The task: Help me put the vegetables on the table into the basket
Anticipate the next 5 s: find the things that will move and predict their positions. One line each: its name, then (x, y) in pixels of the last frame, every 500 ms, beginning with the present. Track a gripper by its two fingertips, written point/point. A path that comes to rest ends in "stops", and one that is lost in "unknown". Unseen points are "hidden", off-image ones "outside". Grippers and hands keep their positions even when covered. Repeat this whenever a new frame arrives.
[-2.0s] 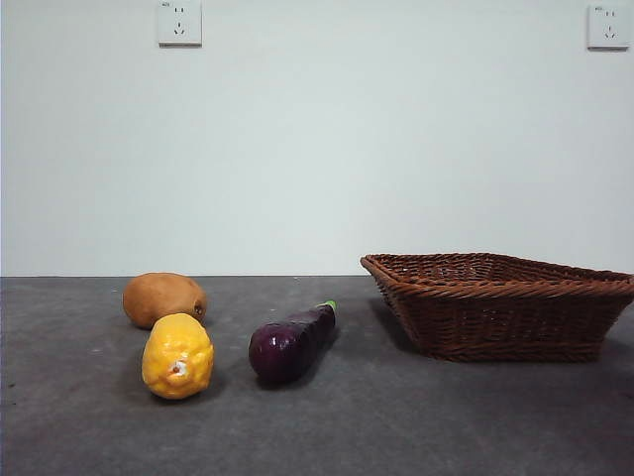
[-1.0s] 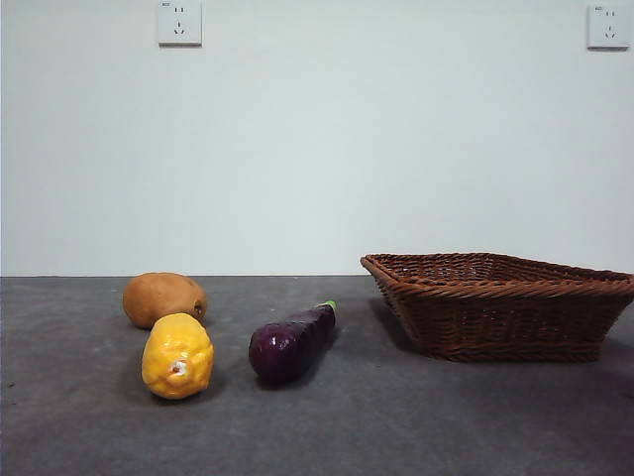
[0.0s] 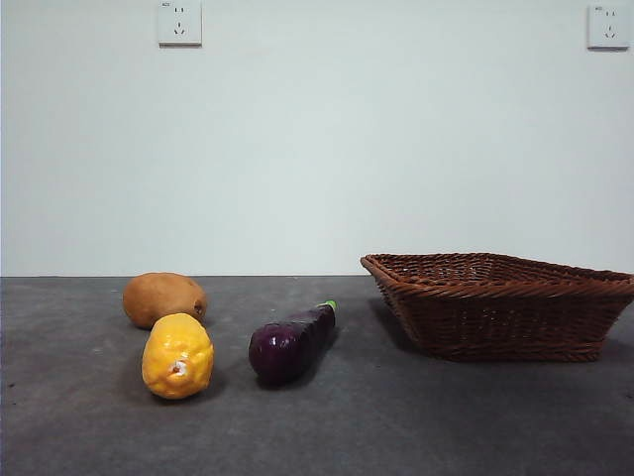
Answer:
brown wicker basket: (498, 304) (498, 304) (498, 304) (498, 304) (498, 304) (499, 302) (512, 239) (524, 103) (524, 83) (527, 85) (533, 95)
yellow bumpy gourd: (177, 356) (177, 356) (177, 356) (177, 356) (177, 356) (177, 356) (177, 356) (177, 356) (168, 356) (157, 335) (213, 198)
left gripper: outside outside (25, 198)/(32, 189) (27, 233)/(37, 224) (37, 234)/(47, 226) (37, 236)/(47, 228) (47, 236)/(60, 227) (86, 263)/(155, 240) (109, 323)/(206, 305) (124, 325)/(194, 321) (189, 182)/(244, 181)
right gripper: outside outside outside (576, 190)/(614, 206) (519, 238)/(593, 266) (548, 282)/(560, 282) (560, 206)/(572, 204) (600, 67)/(612, 65) (611, 42)/(623, 40) (613, 45)/(624, 43) (610, 56)/(621, 53)

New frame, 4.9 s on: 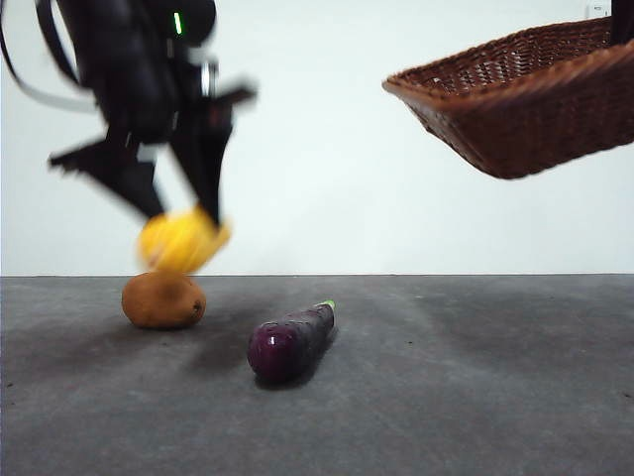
brown wicker basket: (539, 94) (511, 100) (441, 85) (505, 113) (534, 123) (535, 124) (535, 125) (536, 126) (513, 121) (485, 116) (504, 131)
yellow bumpy gourd: (183, 241) (328, 34) (343, 61) (442, 145) (494, 154) (498, 155) (500, 156) (501, 158) (464, 148) (436, 119) (462, 135)
brown potato: (164, 300) (164, 300) (164, 300) (164, 300) (164, 300) (164, 300) (175, 284) (226, 205) (326, 106) (378, 93) (397, 135)
left gripper: (161, 220)/(217, 227) (295, 36)/(349, 5) (300, 63)/(349, 31) (205, 61)/(274, 11) (88, 200)/(183, 177) (119, 295)/(201, 263) (138, 293)/(203, 263) (194, 213)/(240, 182) (295, 117)/(345, 80) (343, 102)/(413, 64) (297, 77)/(389, 22)
right gripper: (618, 56)/(629, 54) (577, 55)/(589, 52) (524, 22)/(536, 19) (557, 72)/(568, 67) (605, 80)/(615, 75) (604, 81)/(614, 76) (604, 82)/(614, 77) (604, 83)/(614, 78) (577, 82)/(588, 77) (543, 80)/(555, 76) (558, 96)/(569, 92)

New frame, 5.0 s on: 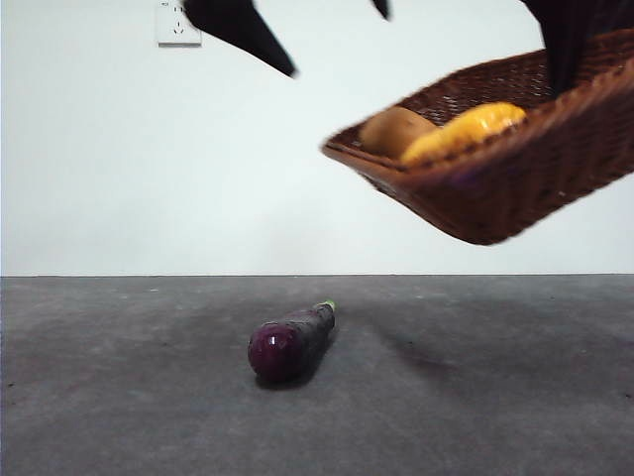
brown wicker basket: (505, 132) (554, 148) (569, 150) (567, 149) (561, 146) (559, 145) (532, 137) (481, 121) (470, 121) (506, 147) (497, 267)
yellow bumpy gourd: (464, 137) (525, 156) (543, 158) (538, 159) (532, 155) (530, 153) (490, 144) (424, 118) (413, 119) (447, 157) (436, 273)
brown potato: (398, 136) (474, 149) (494, 151) (491, 149) (485, 146) (483, 145) (441, 140) (374, 128) (357, 128) (408, 147) (413, 247)
purple eggplant: (291, 343) (291, 343) (291, 343) (291, 343) (289, 344) (286, 254) (356, 77) (424, 30) hidden (503, 150) (485, 261)
left gripper: (294, 74)/(387, 18) (225, 168)/(317, 155) (258, 313)/(354, 313) (251, 331)/(335, 329) (253, 338)/(324, 342) (262, 253)/(318, 261) outside (411, 57)/(473, 48) (382, 75)/(472, 29) outside outside
right gripper: (560, 97)/(571, 93) (628, 115)/(632, 111) (632, 118)/(632, 114) (632, 117)/(632, 113) (632, 115)/(632, 111) (632, 114)/(632, 110) (597, 106)/(604, 102) (539, 89)/(551, 85) (526, 87)/(538, 83) (558, 114)/(569, 111) (540, 243)/(552, 240)

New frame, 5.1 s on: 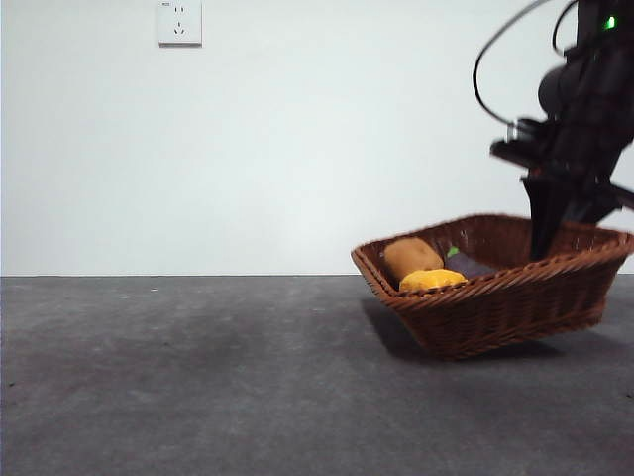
brown wicker basket: (495, 284) (493, 305) stops
brown potato: (413, 261) (412, 277) stops
purple eggplant: (482, 277) (482, 297) stops
right gripper: (537, 261)/(549, 258) (540, 261)/(567, 258) (543, 142)/(632, 129) outside outside outside (598, 33)/(605, 34) (572, 26)/(578, 28) (568, 25)/(573, 27) outside outside

